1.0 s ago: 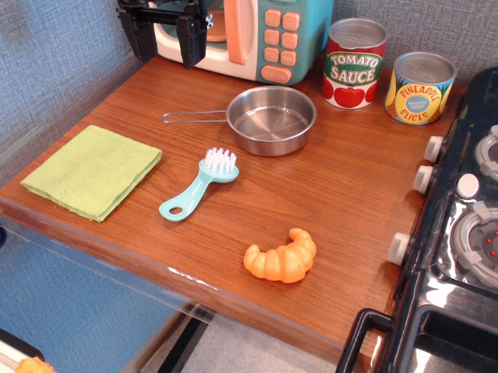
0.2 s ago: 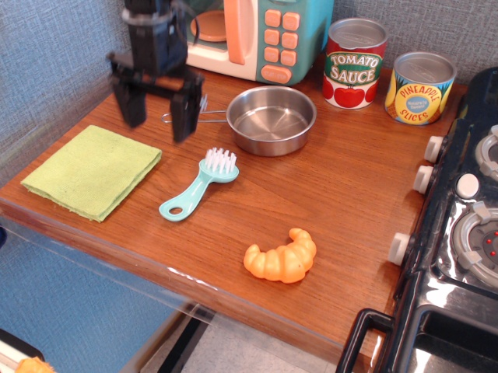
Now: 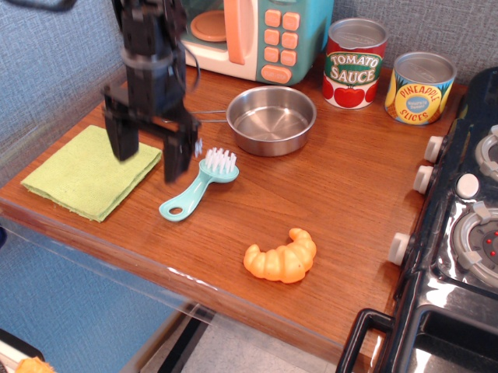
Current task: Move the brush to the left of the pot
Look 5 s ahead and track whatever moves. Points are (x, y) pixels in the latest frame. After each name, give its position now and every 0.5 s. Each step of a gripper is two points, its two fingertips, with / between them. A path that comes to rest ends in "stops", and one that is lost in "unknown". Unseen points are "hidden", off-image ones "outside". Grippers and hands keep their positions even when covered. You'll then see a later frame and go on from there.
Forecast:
teal brush with white bristles: (202, 183) (202, 183) (202, 183) (206, 179) (214, 171) (205, 149) (170, 49) (147, 76) (148, 92) (151, 94) (152, 94)
black robot gripper: (124, 159)/(174, 181) (150, 173)/(198, 196) (176, 187)/(222, 211) (186, 186)/(220, 204) (197, 183)/(215, 192) (187, 163)/(207, 171) (155, 62)/(175, 68) (132, 87)/(150, 93) (135, 101)/(152, 107) (131, 84)/(166, 98) (117, 66)/(157, 82)

